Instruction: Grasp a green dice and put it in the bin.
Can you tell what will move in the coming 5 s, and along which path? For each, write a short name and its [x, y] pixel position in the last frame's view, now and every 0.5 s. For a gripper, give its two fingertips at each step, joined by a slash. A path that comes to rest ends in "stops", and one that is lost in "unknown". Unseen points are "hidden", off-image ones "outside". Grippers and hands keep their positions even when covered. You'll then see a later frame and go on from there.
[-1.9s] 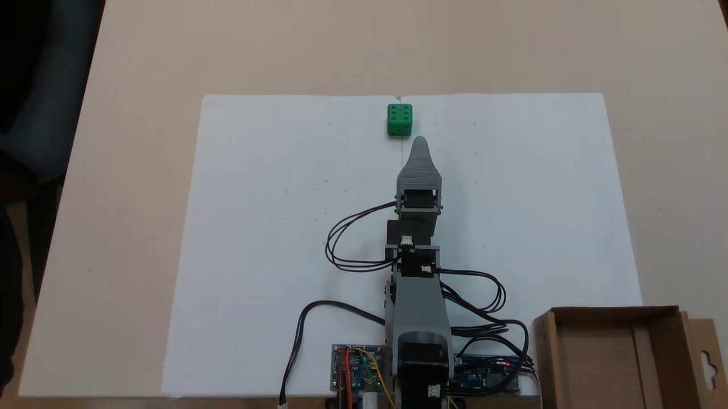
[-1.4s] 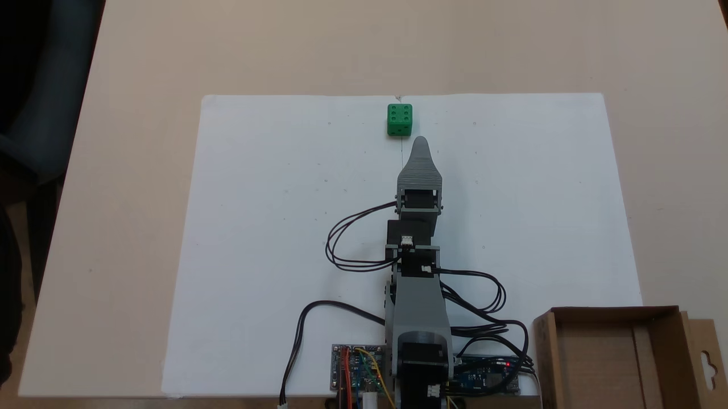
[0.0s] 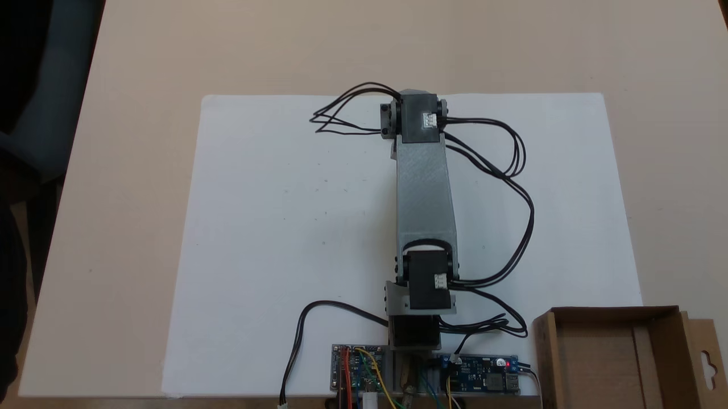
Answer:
gripper: [400, 46]/[404, 90] [390, 32]/[397, 73] [387, 44]/[395, 81] [386, 54]/[395, 89] [387, 54]/[395, 89] [391, 62]/[395, 96] [395, 56]/[398, 91] [399, 56]/[402, 91] [400, 67]/[402, 91] [404, 71]/[405, 89] [552, 43]/[542, 67]

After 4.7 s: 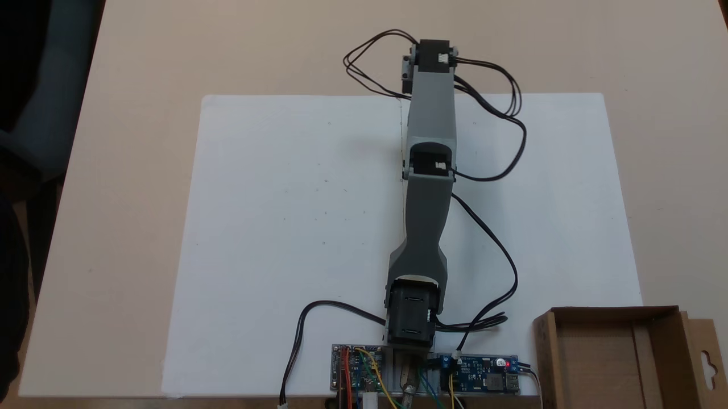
gripper: [430, 59]/[430, 78] [607, 70]/[593, 93] outside/[712, 227] outside/[712, 360] outside/[687, 367] outside [645, 33]/[621, 79] [468, 25]/[468, 69] [414, 90]/[416, 125] [417, 134]/[414, 161] [420, 130]/[416, 148]

